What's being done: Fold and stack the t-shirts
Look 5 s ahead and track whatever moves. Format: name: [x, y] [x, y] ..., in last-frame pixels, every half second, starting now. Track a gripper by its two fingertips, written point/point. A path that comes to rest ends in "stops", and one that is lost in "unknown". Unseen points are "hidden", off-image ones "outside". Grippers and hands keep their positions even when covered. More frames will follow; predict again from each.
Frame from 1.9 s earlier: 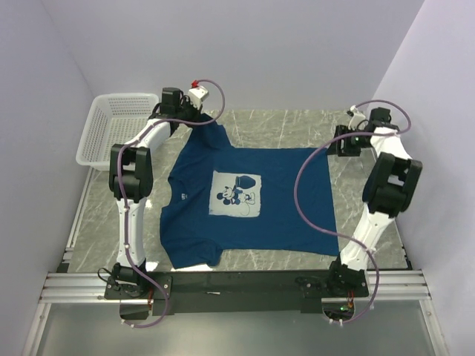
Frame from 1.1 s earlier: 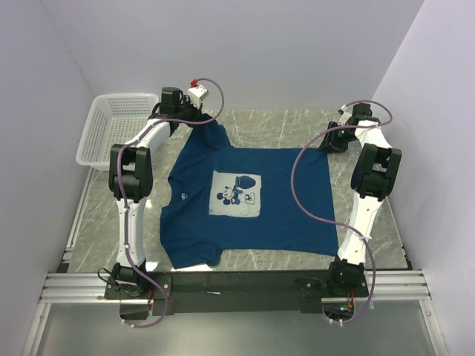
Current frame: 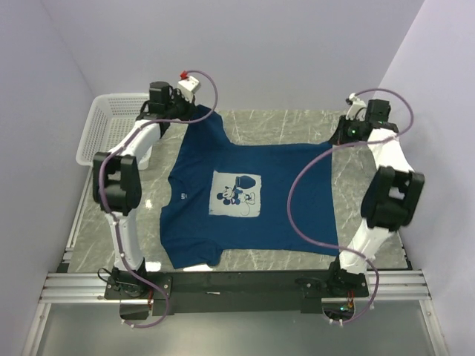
blue t-shirt with cartoon mouse print: [244, 193] [245, 174] [247, 122] [242, 155] [240, 198] [237, 200] [237, 187] [237, 187] [237, 188] [237, 190] [237, 192]
robot's left gripper: [197, 110]/[197, 110] [178, 86]/[178, 86] [104, 19]/[104, 19] [30, 11]/[30, 11] [166, 70]/[166, 70] [198, 116]/[198, 116] [197, 101]/[197, 101] [194, 106]/[194, 106] [191, 111]/[191, 111] [189, 116]/[189, 116] [189, 128]/[189, 128]
robot's right gripper: [329, 142]/[329, 142] [345, 122]/[345, 122] [403, 68]/[403, 68] [440, 68]/[440, 68] [353, 121]/[353, 121] [318, 147]/[318, 147] [322, 136]/[322, 136] [322, 138]/[322, 138] [323, 142]/[323, 142] [325, 146]/[325, 146] [327, 146]/[327, 146]

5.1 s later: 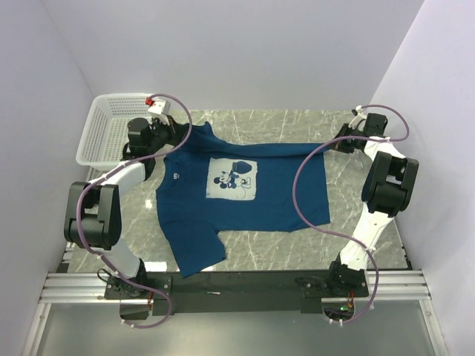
robot's left gripper: [188, 127]/[188, 127] [188, 130]/[188, 130] [186, 131]/[186, 131] [186, 134]/[186, 134] [185, 134]/[185, 134] [185, 140]/[185, 140] [185, 143]/[185, 143] [185, 145]/[185, 145] [185, 149]/[185, 149] [179, 159]/[188, 162] [186, 166]/[197, 167]
robot's right gripper: [327, 146]/[327, 146] [327, 146]/[327, 146] [328, 147]/[328, 147] [328, 150]/[328, 150] [328, 152]/[328, 152] [327, 156]/[334, 158] [334, 158]/[345, 161] [331, 162]/[342, 165] [331, 162]/[341, 165] [330, 161]/[340, 164] [325, 160]/[335, 162]

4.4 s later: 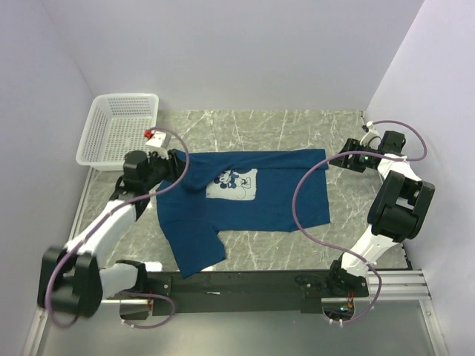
robot's left gripper: [182, 161]/[189, 163] [185, 159]/[196, 161] [191, 178]/[200, 179] [196, 181]/[201, 182] [208, 186]/[209, 186] [214, 189]/[228, 198] [157, 180]/[177, 169] [157, 227]/[172, 207] [148, 221]/[163, 202] [141, 219]/[156, 201] [146, 230]/[156, 208]
robot's right gripper: [330, 162]/[340, 164] [327, 160]/[337, 163] [311, 166]/[321, 166] [310, 168]/[320, 168] [311, 167]/[320, 167] [312, 168]/[321, 168] [279, 250]/[272, 226] [250, 267]/[238, 252] [206, 279]/[196, 267] [196, 277]/[191, 268] [195, 275]/[192, 270]

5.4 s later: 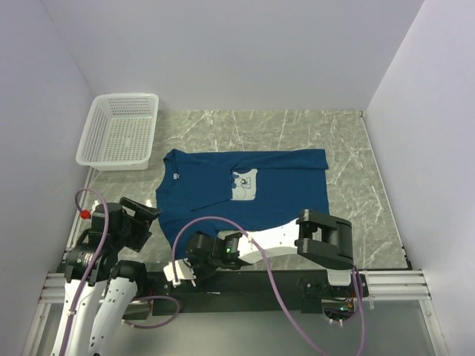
robot's left gripper: [150, 232]/[160, 210] [155, 229]/[165, 208] [163, 236]/[172, 217] [179, 251]/[185, 233] [183, 248]/[188, 232] [180, 243]/[187, 227] [164, 236]/[171, 220] [160, 239]/[167, 223] [183, 245]/[189, 230] [187, 237]/[192, 224] [189, 237]/[194, 226]
robot's right gripper: [195, 274]/[193, 270] [197, 256]/[195, 251] [200, 256]/[200, 256] [208, 242]/[208, 242] [206, 243]/[206, 242] [216, 262]/[210, 252] [216, 263]/[211, 254] [212, 255]/[212, 255] [210, 233]/[210, 233] [205, 224]/[205, 224] [204, 217]/[204, 217]

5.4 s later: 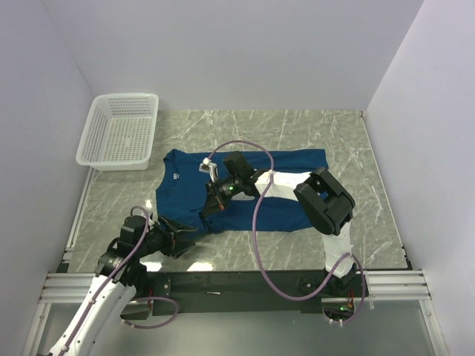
robot's left gripper: [194, 242]/[196, 229] [194, 238]/[195, 226] [197, 235]/[198, 225] [198, 230]/[198, 225] [197, 225]/[197, 225] [194, 224]/[194, 224] [193, 227]/[193, 227] [193, 226]/[193, 226] [193, 227]/[193, 227] [194, 234]/[194, 221] [196, 227]/[196, 227]
robot's right gripper: [202, 215]/[202, 215] [201, 215]/[201, 215] [201, 215]/[201, 215] [201, 215]/[201, 215] [201, 215]/[201, 215] [203, 213]/[204, 212] [215, 222]/[212, 209] [207, 238]/[199, 224] [203, 226]/[203, 226] stops

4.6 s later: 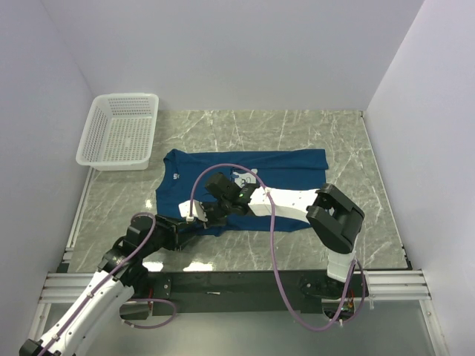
blue t-shirt with cartoon mouse print: [242, 191] [242, 191] [242, 191] [242, 191] [242, 191] [242, 191] [242, 191] [242, 190] [242, 189] [244, 184] [246, 181]
robot's left gripper: [194, 234]/[194, 221] [196, 227]/[196, 227] [196, 223]/[196, 223] [197, 225]/[197, 225] [197, 225]/[197, 225] [197, 225]/[197, 225] [197, 224]/[197, 224] [196, 224]/[196, 224] [196, 217]/[196, 217] [189, 191]/[189, 191] [187, 182]/[187, 182]
robot's right gripper: [203, 226]/[203, 226] [205, 231]/[203, 223] [291, 216]/[290, 204] [334, 224]/[335, 214] [317, 220]/[317, 210] [317, 220]/[317, 211] [320, 215]/[320, 213] [324, 207]/[324, 207] [324, 207]/[324, 207] [327, 200]/[327, 200] [328, 195]/[328, 195]

